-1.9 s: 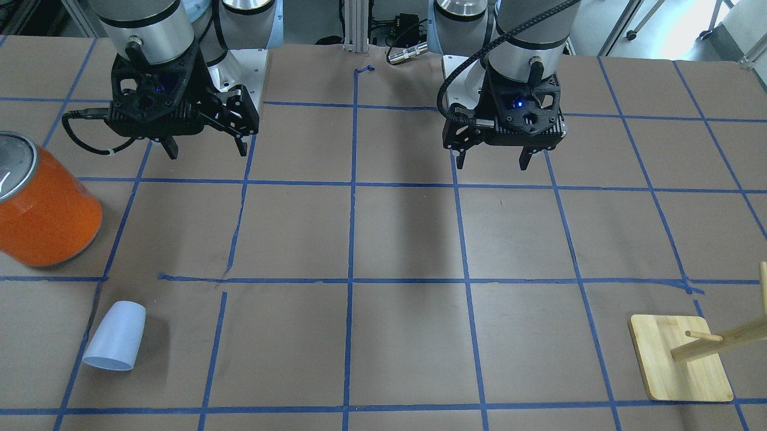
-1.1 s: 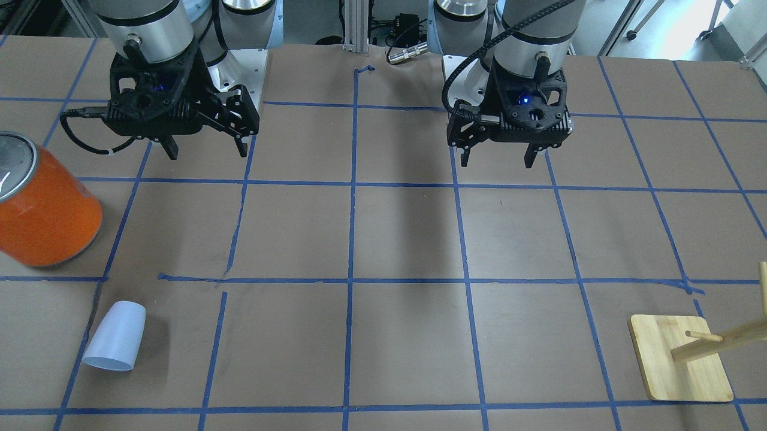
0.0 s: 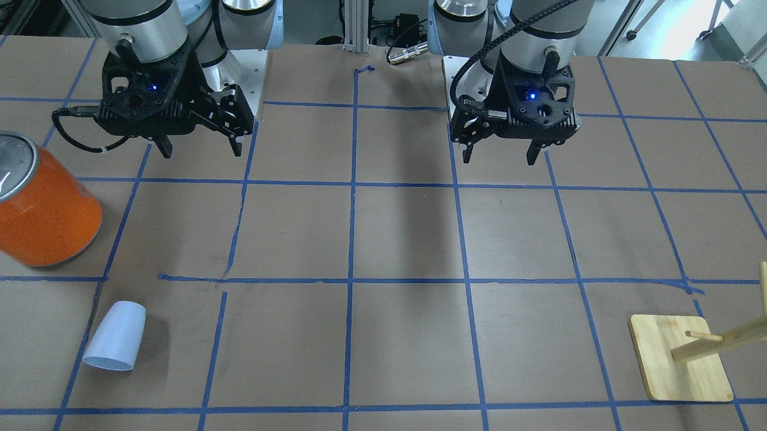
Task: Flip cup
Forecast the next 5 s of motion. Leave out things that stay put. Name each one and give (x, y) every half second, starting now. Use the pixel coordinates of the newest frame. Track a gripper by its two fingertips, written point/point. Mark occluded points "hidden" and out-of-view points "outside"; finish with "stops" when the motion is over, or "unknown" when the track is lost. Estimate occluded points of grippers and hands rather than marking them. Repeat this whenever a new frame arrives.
light blue cup: (116, 336) (116, 336) (116, 336) (116, 336) (116, 336) (116, 336) (116, 336) (128, 334) (208, 320) (288, 306) (359, 293)
robot's right gripper: (237, 152)/(173, 153) (233, 153)/(168, 154) (177, 171)/(111, 168) (123, 252)/(63, 249) (125, 311)/(74, 307) (137, 333)/(89, 330) (142, 340)/(99, 337) (147, 337)/(105, 339) (243, 314)/(201, 331) (332, 286)/(305, 316) (366, 276)/(360, 311)

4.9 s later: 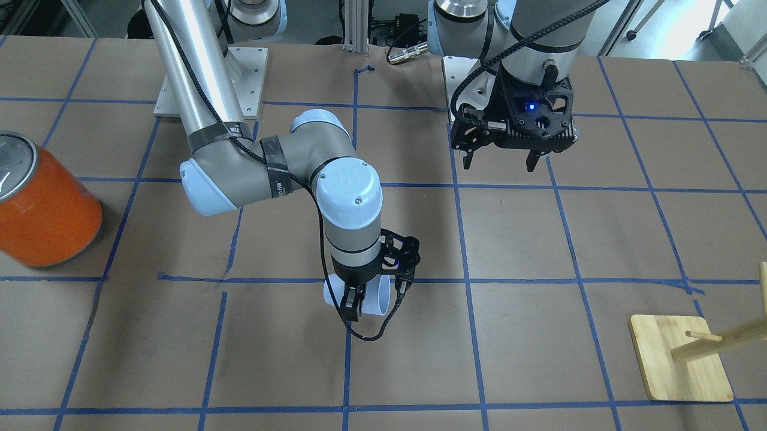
light blue cup: (358, 293) (366, 291) (374, 289) stops
robot's left gripper: (526, 168)/(468, 167) (524, 169)/(467, 166) (524, 169)/(466, 167) (523, 170)/(466, 167) (495, 192)/(442, 185) (466, 227)/(422, 214) (433, 260)/(396, 245) (418, 268)/(385, 253) (409, 275)/(380, 263) (392, 276)/(375, 269) (383, 276)/(380, 275)
robot's right gripper: (364, 276)/(355, 311) (377, 275)/(379, 310) (373, 265)/(376, 306) (354, 234)/(353, 278) (305, 188)/(286, 235) (259, 163)/(215, 203) (234, 155)/(171, 181) (209, 141)/(140, 150) (208, 137)/(139, 139) stops

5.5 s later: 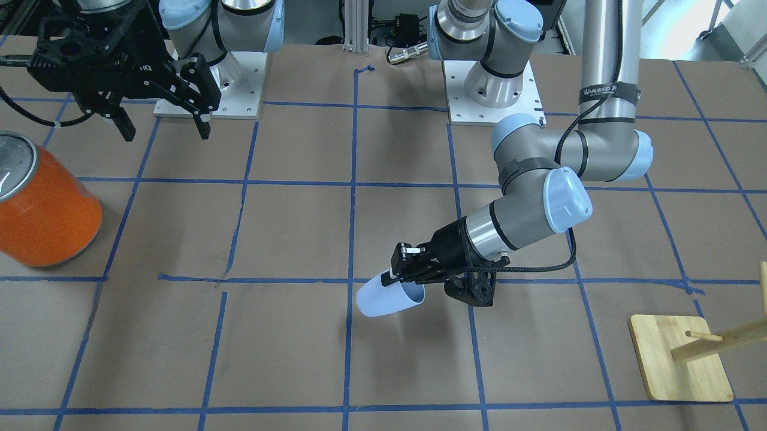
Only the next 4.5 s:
light blue cup: (389, 296) (447, 311) (505, 326) (535, 335) (542, 339) (548, 342) stops
robot's left gripper: (385, 282)/(383, 282) (427, 294)/(425, 293) (487, 307)/(485, 307) (533, 322)/(530, 321) (539, 328)/(537, 328) (541, 329)/(529, 327) (572, 318)/(519, 308) (570, 263)/(513, 254) (559, 196)/(499, 194) (563, 174)/(503, 174)

